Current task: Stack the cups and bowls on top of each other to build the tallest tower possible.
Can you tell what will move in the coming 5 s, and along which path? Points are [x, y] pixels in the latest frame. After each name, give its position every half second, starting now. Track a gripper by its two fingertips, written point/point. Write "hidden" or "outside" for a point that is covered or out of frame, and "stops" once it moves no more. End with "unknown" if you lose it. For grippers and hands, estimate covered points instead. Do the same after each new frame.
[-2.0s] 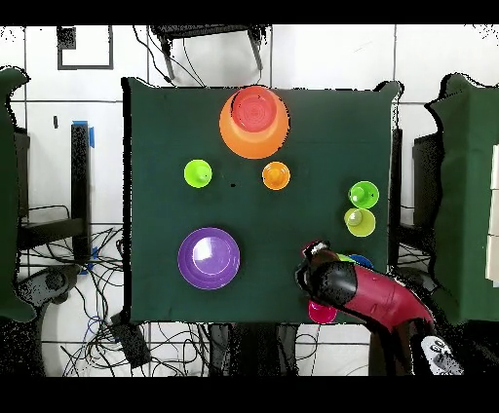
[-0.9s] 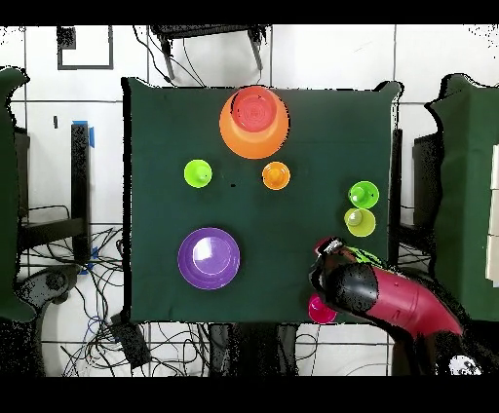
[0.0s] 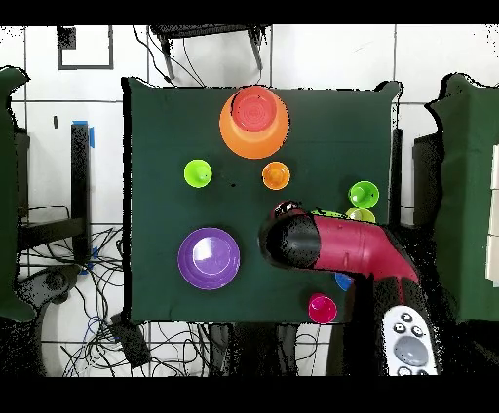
green bowl: [321, 242] [304, 210] [292, 182] [274, 161] [248, 143] [233, 123] [237, 107] [243, 97] [237, 97] [239, 97] [248, 97]
gripper: [305, 218]/[305, 218] [290, 186]/[290, 186] [275, 156]/[275, 156] [258, 139]/[258, 139] [229, 125]/[229, 125] [216, 102]/[216, 102] [222, 82]/[222, 82] [221, 82]/[221, 82] [216, 88]/[216, 88] [221, 89]/[221, 89] [228, 84]/[228, 84]

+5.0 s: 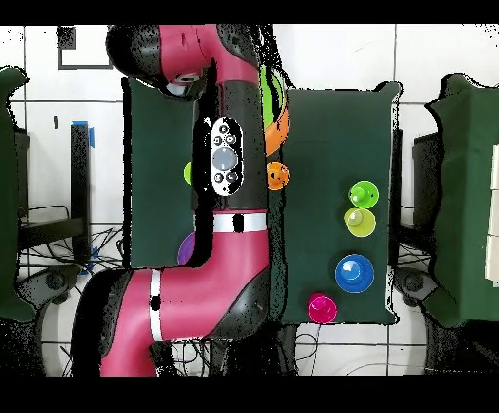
green bowl: [248, 97] [253, 96] [255, 98] [255, 101] stops
gripper: [228, 84]/[228, 84] [233, 82]/[233, 82] [235, 84]/[235, 84] [235, 88]/[235, 88] [236, 94]/[236, 94] [237, 94]/[237, 94] [236, 94]/[236, 94] [229, 92]/[242, 97] [226, 95]/[240, 99] [223, 97]/[237, 101] [220, 89]/[235, 94]

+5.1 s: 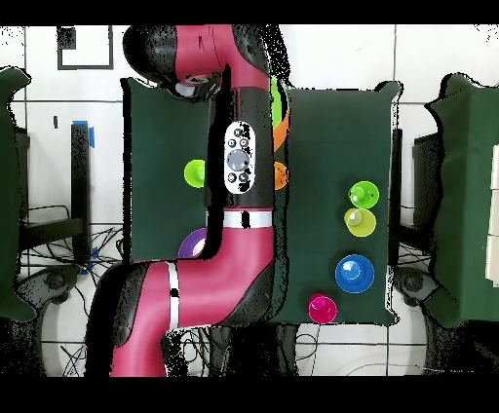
gripper: [221, 86]/[235, 91] [217, 73]/[233, 79] [218, 72]/[234, 78] [231, 89]/[247, 94] [238, 115]/[255, 119] [244, 149]/[260, 155] [241, 179]/[258, 186] [232, 206]/[248, 214] [221, 235]/[235, 243] [208, 255]/[222, 263] [197, 263]/[210, 271]

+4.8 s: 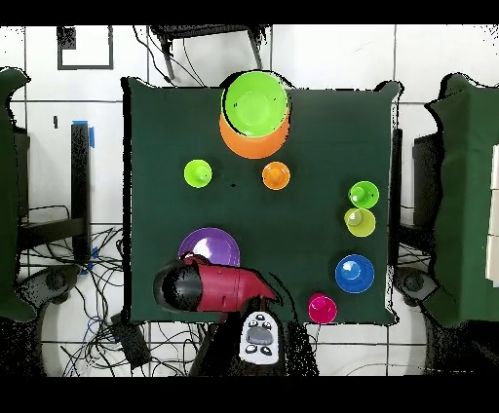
gripper: [202, 259]/[215, 267] [193, 267]/[205, 275] [190, 275]/[202, 283] [195, 271]/[206, 280] [202, 261]/[213, 270] [213, 230]/[225, 241] [240, 194]/[252, 205] [262, 179]/[273, 191] [275, 172]/[287, 184] [277, 168]/[288, 178] [270, 168]/[281, 178]

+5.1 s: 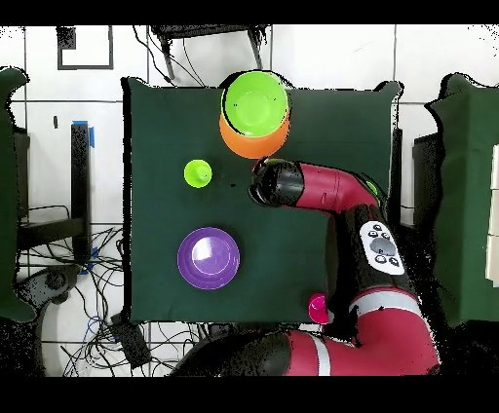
gripper: [270, 168]/[281, 178] [277, 168]/[288, 178] [289, 170]/[300, 179] [289, 169]/[300, 179] [288, 166]/[300, 176] [289, 166]/[301, 177] [291, 177]/[302, 187] [283, 191]/[294, 201] [274, 196]/[285, 205] [271, 190]/[283, 199] [276, 179]/[288, 189]

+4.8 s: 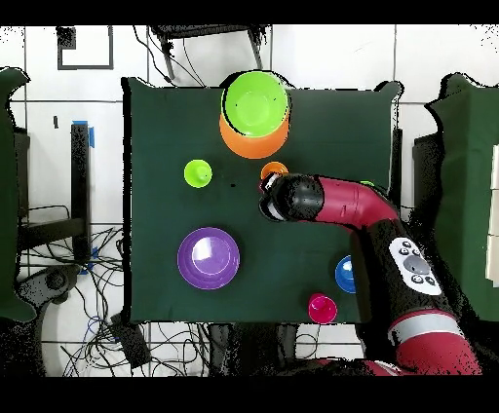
small orange cup: [274, 175] [274, 175] [274, 175] [274, 175] [271, 175] [275, 175] [292, 179] [305, 184] [309, 190] [310, 195] [309, 198]
gripper: [273, 185]/[285, 194] [280, 171]/[292, 181] [281, 167]/[292, 177] [276, 175]/[287, 184] [282, 182]/[282, 182] [286, 180]/[286, 180] [301, 183]/[301, 183] [318, 190]/[318, 190] [322, 197]/[322, 197] [321, 201]/[321, 201] [320, 205]/[320, 205]

